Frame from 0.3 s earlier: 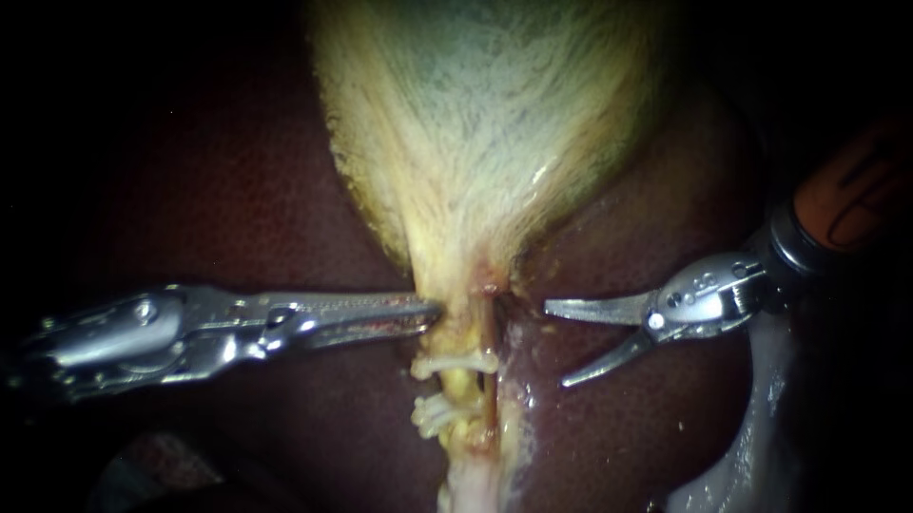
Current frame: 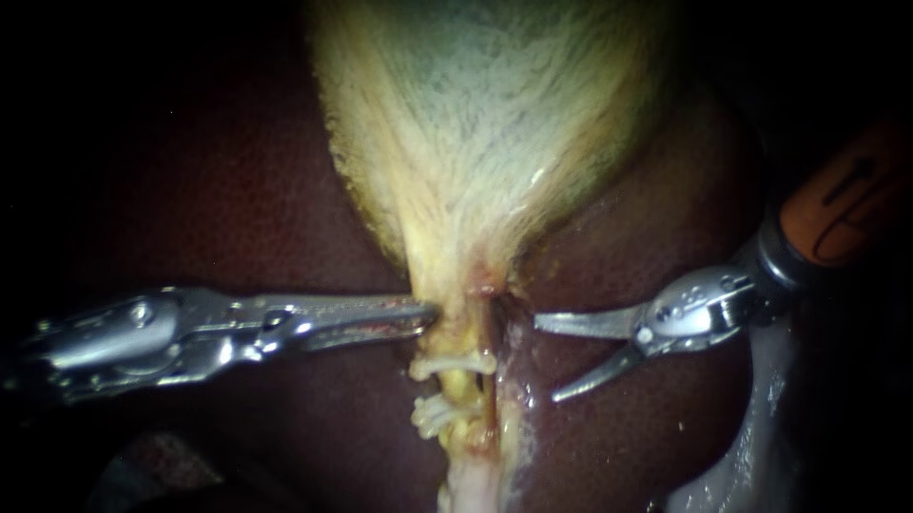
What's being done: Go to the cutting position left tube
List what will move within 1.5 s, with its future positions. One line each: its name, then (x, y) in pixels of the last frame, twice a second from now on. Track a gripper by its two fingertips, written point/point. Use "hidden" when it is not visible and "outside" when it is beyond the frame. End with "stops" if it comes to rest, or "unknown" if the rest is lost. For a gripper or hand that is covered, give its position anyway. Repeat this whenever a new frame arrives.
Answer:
yellowish tube with white clips: (455, 392) (427, 390) (424, 395) (428, 398)
left gripper: (438, 309)/(432, 322) (375, 304)/(369, 318) (375, 318)/(368, 331) (382, 321)/(375, 335)
right gripper: (534, 321)/(552, 398) (428, 400)/(441, 473) (441, 382)/(451, 450) (430, 380)/(430, 446)

